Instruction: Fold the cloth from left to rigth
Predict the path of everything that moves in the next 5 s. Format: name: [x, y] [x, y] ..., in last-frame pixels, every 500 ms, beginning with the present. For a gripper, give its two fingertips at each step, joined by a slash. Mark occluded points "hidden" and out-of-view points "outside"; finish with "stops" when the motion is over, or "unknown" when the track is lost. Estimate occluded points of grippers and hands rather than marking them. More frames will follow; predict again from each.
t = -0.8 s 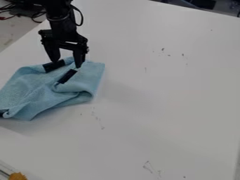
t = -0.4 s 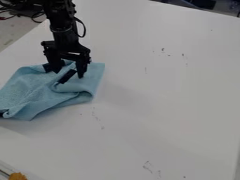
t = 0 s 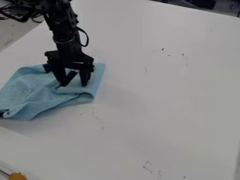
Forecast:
light blue cloth: [49, 89] [49, 89] [49, 89] [48, 89] [49, 89] [48, 89] [54, 88] [60, 87] [67, 86] [70, 86] [72, 86]
black robot gripper: [63, 85]/[84, 86] [63, 86]/[84, 87] [63, 86]/[83, 87] [63, 82]/[75, 82] [63, 85]/[80, 84] [61, 84]/[78, 83] [75, 84]/[90, 84] [93, 85]/[105, 86] [110, 86]/[121, 87] [121, 85]/[137, 90] [125, 87]/[154, 92]

